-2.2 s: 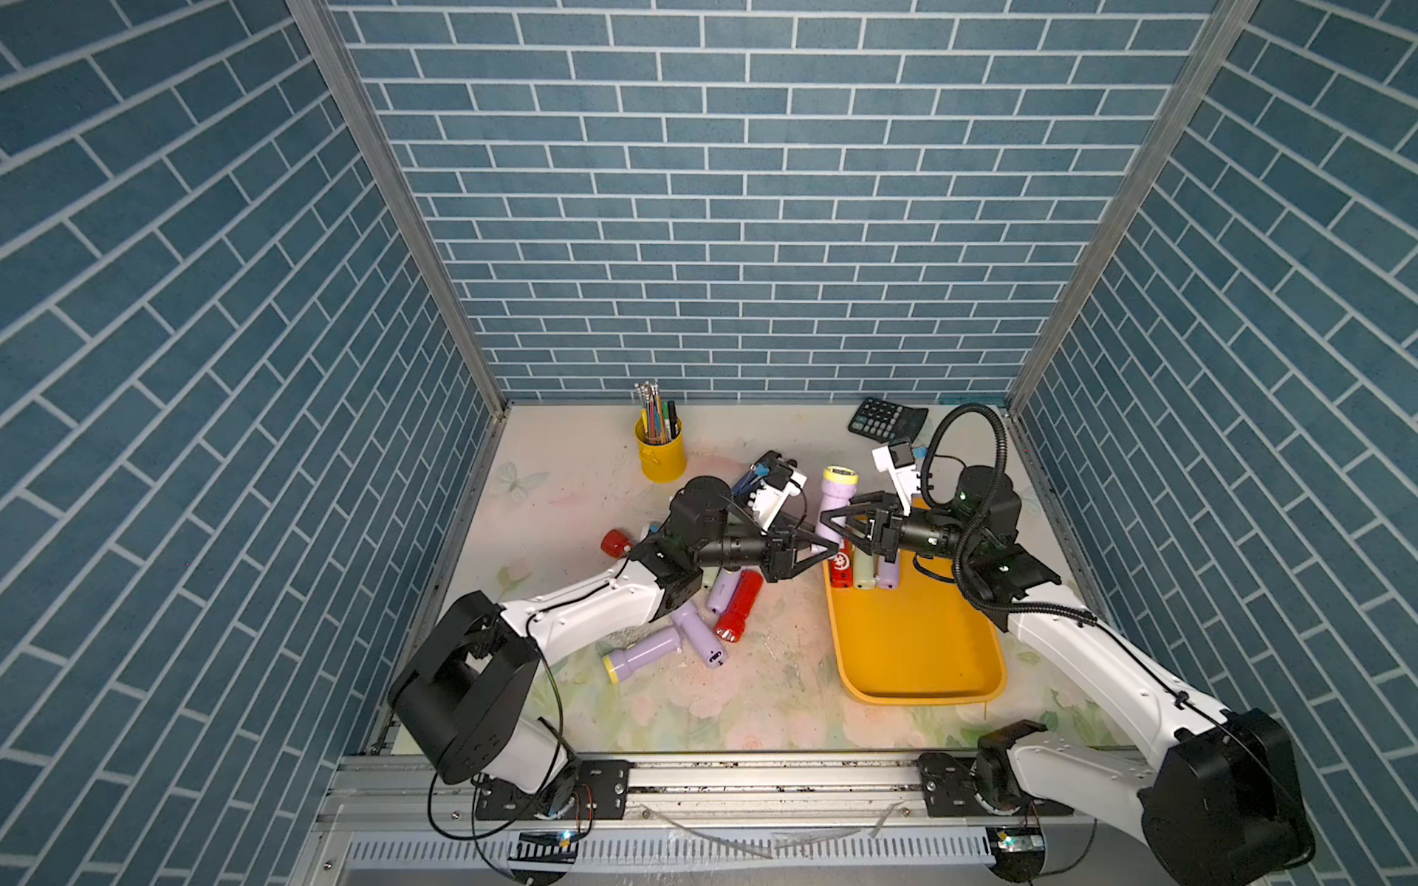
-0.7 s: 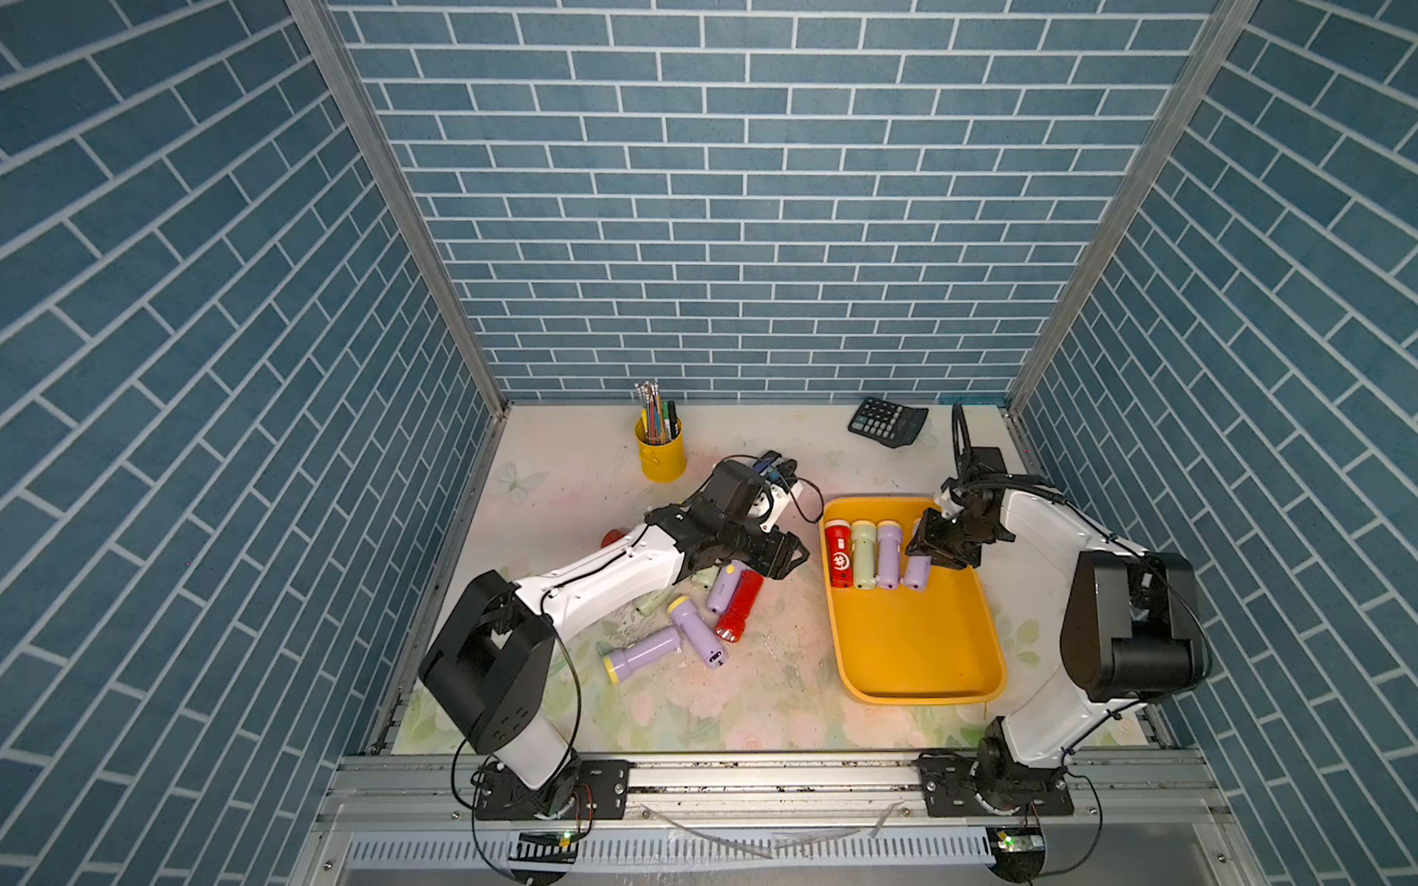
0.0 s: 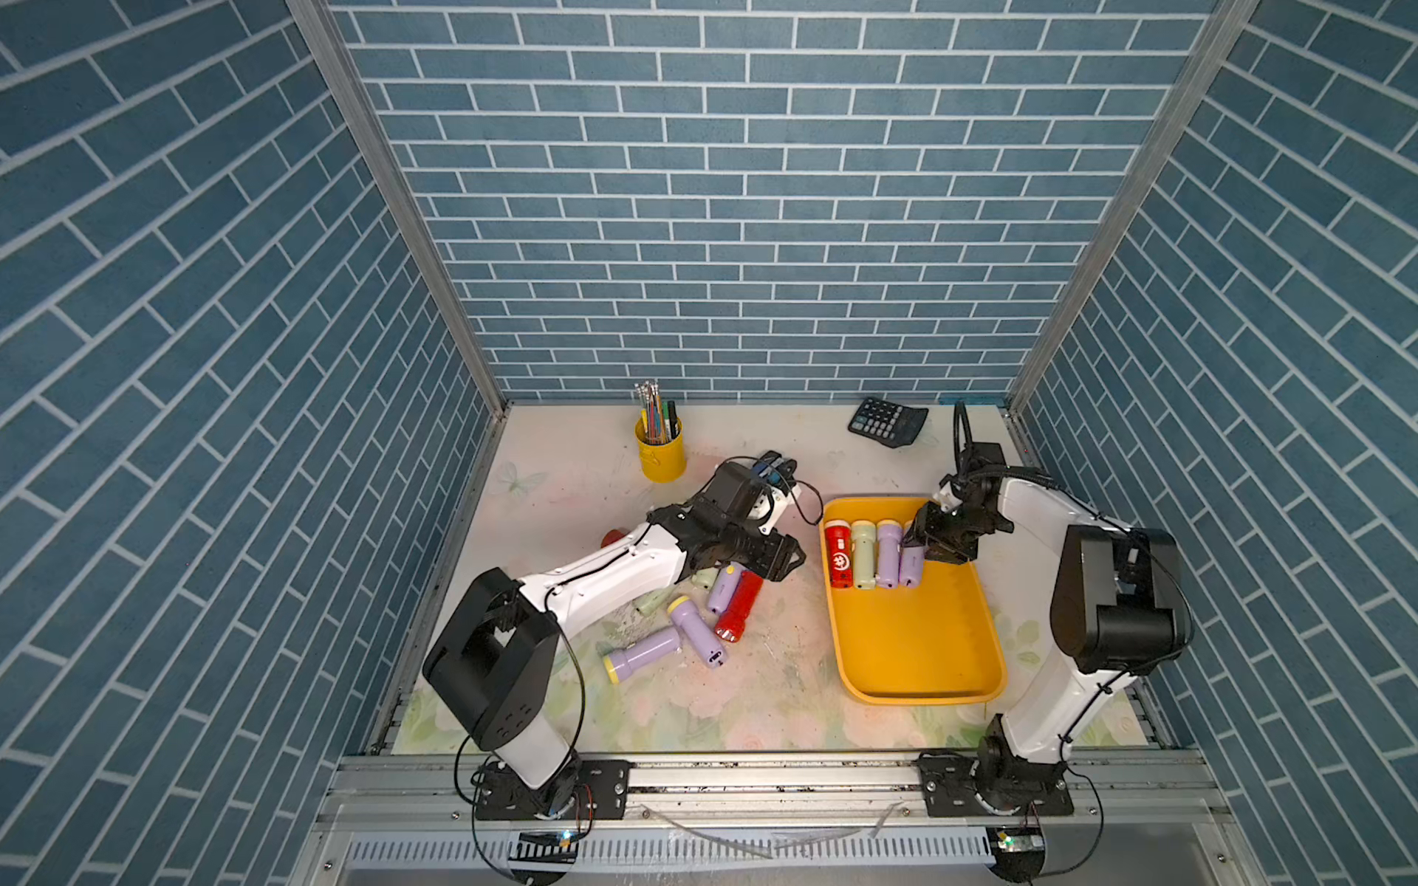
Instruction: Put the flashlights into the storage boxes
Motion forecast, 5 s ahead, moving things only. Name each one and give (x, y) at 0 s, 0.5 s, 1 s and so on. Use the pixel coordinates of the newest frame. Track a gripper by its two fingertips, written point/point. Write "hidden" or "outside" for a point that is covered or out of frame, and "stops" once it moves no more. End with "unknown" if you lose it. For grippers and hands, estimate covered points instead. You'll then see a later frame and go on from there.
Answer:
purple flashlight with yellow rim: (727, 580) (727, 580) (727, 580) (727, 580) (727, 580) (726, 581) (724, 583) (733, 583) (753, 572) (810, 566) (858, 601)
left gripper: (804, 552)/(795, 569) (791, 546)/(784, 563) (719, 556)/(716, 575) (683, 571)/(681, 589) (671, 568)/(669, 586) (664, 562)/(662, 579) (662, 560)/(660, 578) (663, 559)/(661, 577) (678, 553)/(675, 571) (731, 551)/(726, 569) (782, 555)/(775, 572)
right gripper: (915, 554)/(904, 540) (912, 544)/(898, 531) (821, 572)/(806, 557) (765, 580)/(749, 566) (747, 576)/(725, 564) (739, 581)/(712, 569) (738, 585)/(707, 571) (744, 586)/(714, 576) (762, 577)/(736, 567) (818, 575)/(796, 564) (863, 611)/(842, 599)

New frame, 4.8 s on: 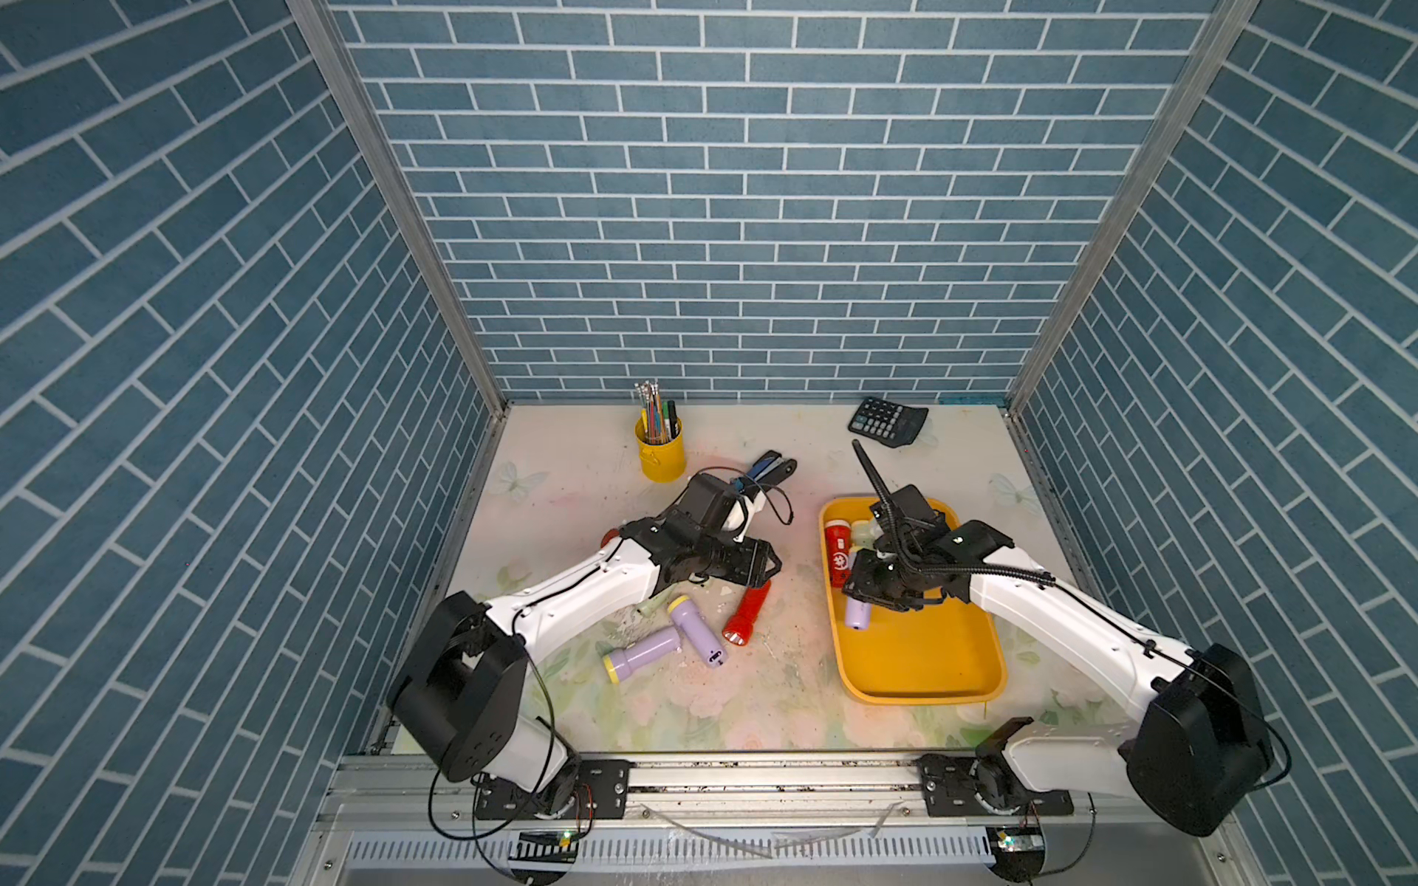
purple flashlight with yellow rim: (860, 591) (855, 616) (851, 631) stops
left gripper: (780, 558)/(773, 576) (784, 549)/(778, 567) (784, 547)/(778, 565) (783, 549)/(777, 567) (781, 552)/(775, 569) (777, 553)/(770, 570) (728, 569)/(725, 587) (686, 583)/(683, 601) (659, 594)/(656, 612) (638, 602)/(634, 620) (638, 602)/(634, 620)
right gripper: (864, 602)/(844, 589) (862, 625)/(840, 614) (860, 633)/(837, 622) (867, 633)/(837, 620) (872, 628)/(842, 614) (871, 623)/(843, 610) (811, 605)/(788, 592) (759, 607)/(737, 597) (734, 622)/(707, 618) (713, 633)/(683, 636) (712, 633)/(684, 640)

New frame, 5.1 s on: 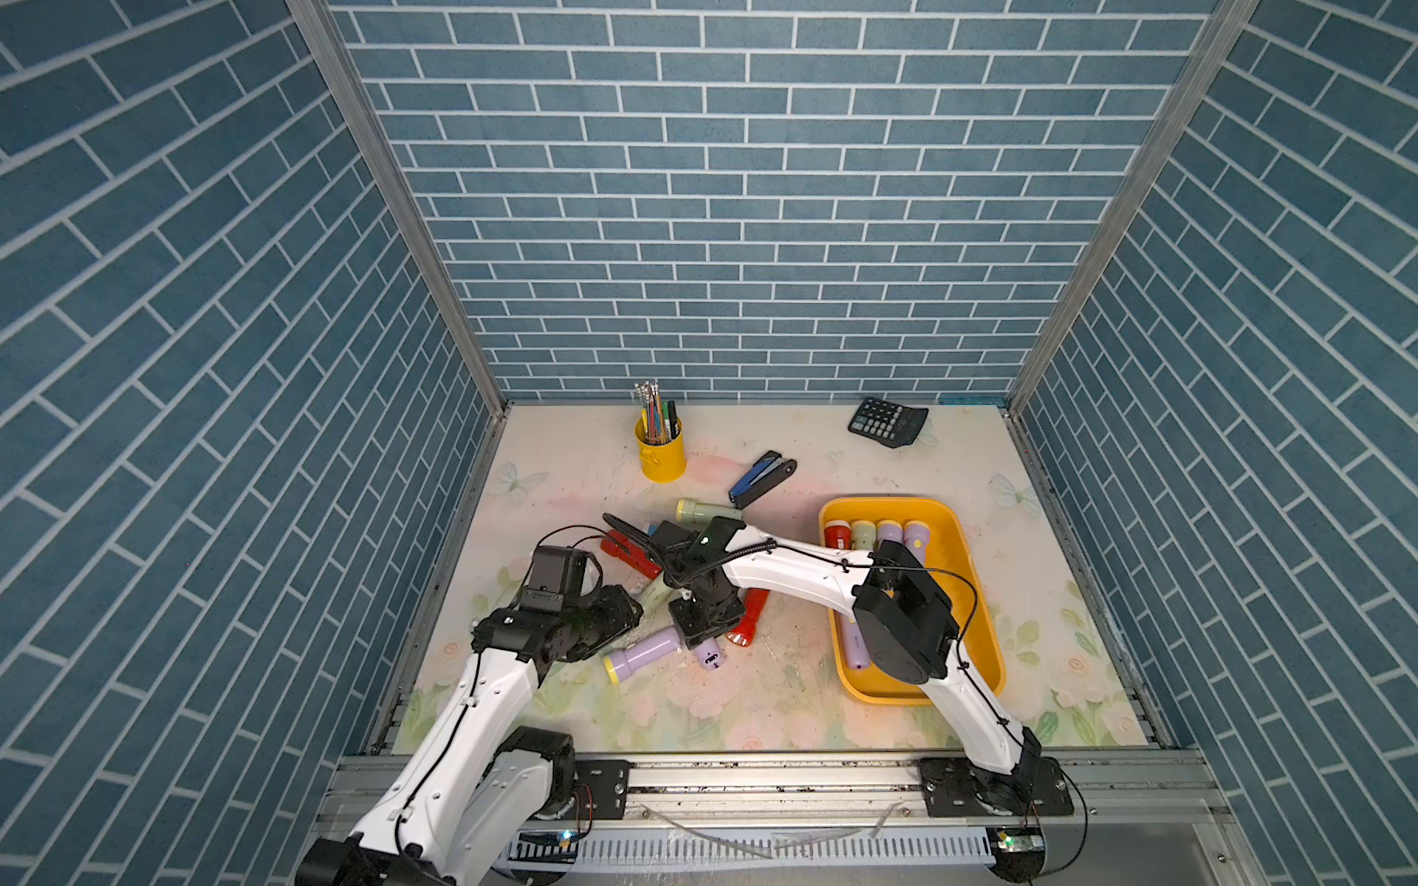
purple flashlight with black mark: (698, 633) (707, 618) (774, 596) (863, 589) (891, 617) (880, 623) stops
left gripper: (638, 602)/(634, 620) (641, 597)/(636, 615) (689, 580)/(685, 598) (758, 563)/(753, 581) (784, 565)/(778, 585) (784, 565)/(778, 585) (784, 565)/(778, 585) (784, 565)/(778, 585) (779, 568)/(773, 587) (771, 573)/(766, 591) (732, 588)/(728, 606)
right gripper: (711, 633)/(685, 640) (721, 620)/(694, 627) (786, 606)/(761, 606) (872, 603)/(849, 595) (902, 626)/(876, 619) (891, 632)/(867, 625) (887, 635)/(861, 626) (889, 637)/(858, 627) (887, 631)/(855, 622) (881, 620)/(852, 613) (840, 617)/(812, 607)

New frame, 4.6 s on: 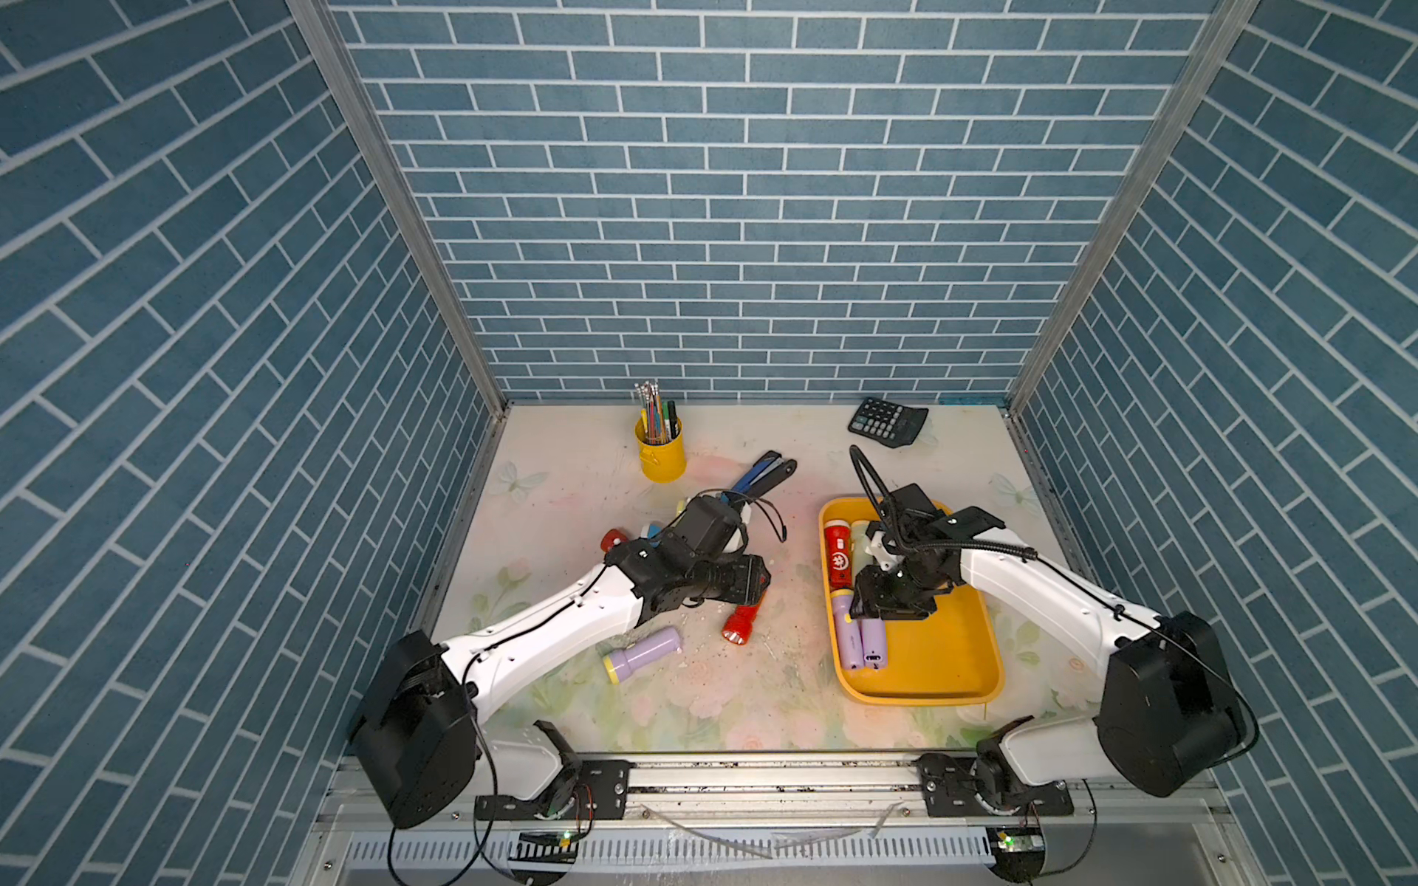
red flashlight: (744, 607) (744, 607) (744, 607) (744, 607) (745, 608) (746, 609) (743, 603) (743, 589) (785, 587) (876, 595) (903, 622)
left gripper: (769, 574)/(764, 591) (723, 592)/(719, 609) (689, 602)/(686, 620) (674, 600)/(671, 618) (674, 599)/(672, 617) (676, 598)/(674, 616) (676, 598)/(674, 616) (679, 587)/(677, 605) (705, 580)/(701, 598) (759, 581)/(754, 598) (780, 582)/(773, 600)
right gripper: (880, 618)/(851, 611) (830, 617)/(802, 606) (794, 614)/(766, 599) (778, 609)/(747, 591) (771, 609)/(738, 594) (766, 608)/(739, 595) (762, 604)/(745, 589) (762, 603)/(762, 582) (789, 613)/(805, 596) (866, 616)/(885, 603) (890, 635)/(912, 625)

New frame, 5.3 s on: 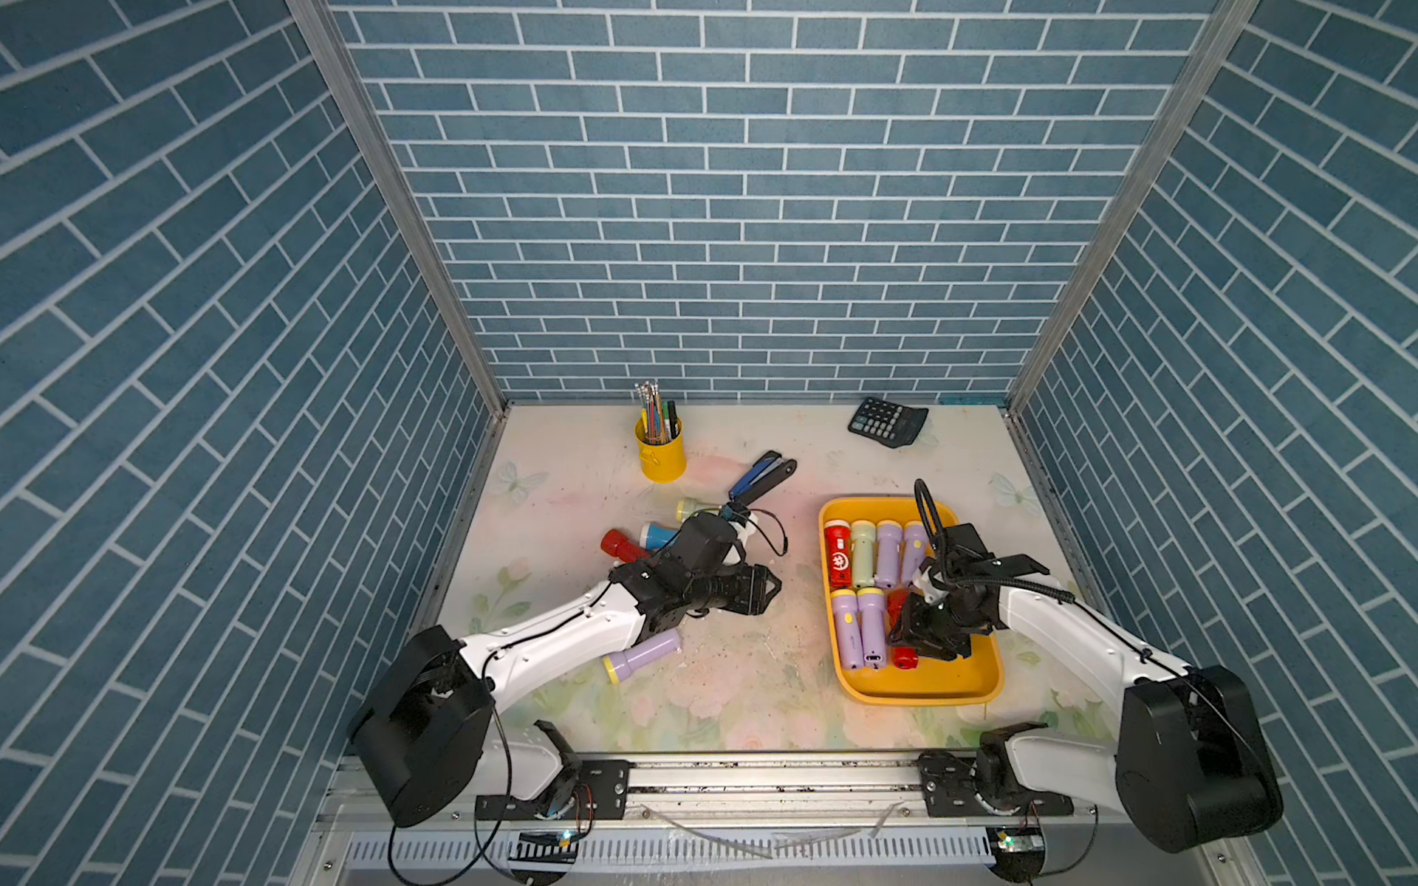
left gripper: (780, 580)/(773, 598) (782, 580)/(776, 598) (782, 580)/(776, 598) (782, 580)/(776, 598) (782, 580)/(776, 598) (778, 583)/(771, 600) (755, 585)/(750, 603) (713, 585)/(708, 603) (662, 585)/(659, 602) (631, 595)/(629, 613) (620, 599)/(617, 617)
right gripper: (889, 640)/(911, 631) (889, 633)/(911, 625) (884, 620)/(915, 625) (880, 609)/(915, 618) (875, 607)/(913, 616) (875, 609)/(913, 618) (856, 598)/(885, 608) (813, 591)/(838, 607) (734, 620)/(756, 628) (682, 630)/(698, 645) (663, 633)/(675, 655)

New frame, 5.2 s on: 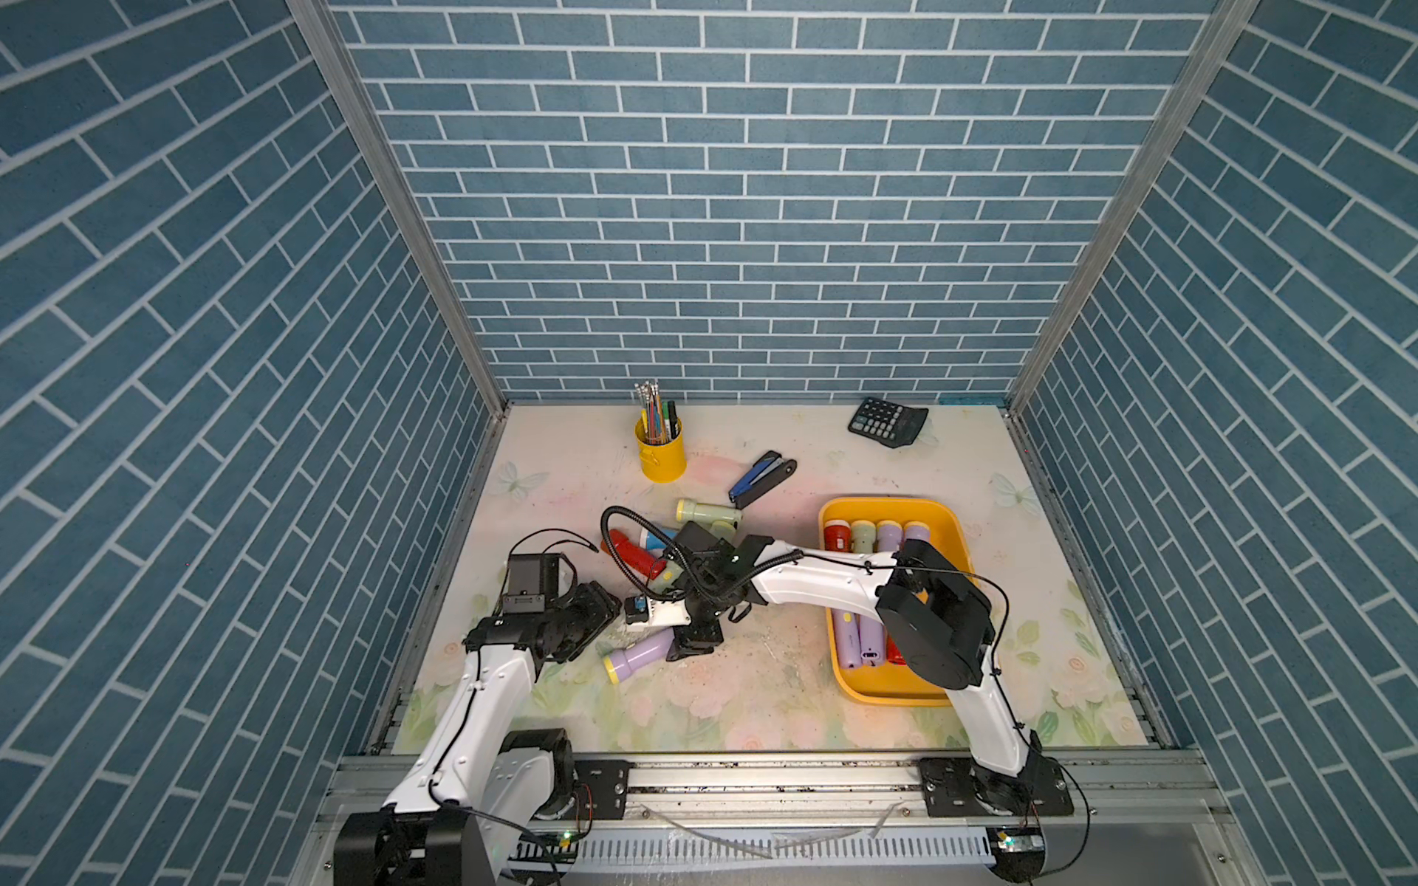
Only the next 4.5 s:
purple flashlight with yellow rim: (642, 653) (640, 652) (641, 651) (664, 641) (718, 602) (832, 569) (871, 583) (904, 599) (933, 614) (931, 618)
left gripper: (618, 598)/(616, 616) (617, 596)/(615, 614) (616, 593)/(614, 611) (620, 590)/(618, 608) (645, 581)/(643, 599) (713, 572)/(709, 590) (734, 571)/(730, 588) (751, 570)/(747, 588) (767, 569)/(762, 587) (767, 569)/(762, 587)
right gripper: (660, 636)/(671, 658) (656, 637)/(665, 660) (657, 638)/(663, 660) (683, 632)/(683, 656) (741, 606)/(729, 627) (848, 584)/(827, 594) (883, 597)/(860, 604) (913, 612)/(890, 617) (939, 625)/(915, 630) (939, 629)/(913, 633)

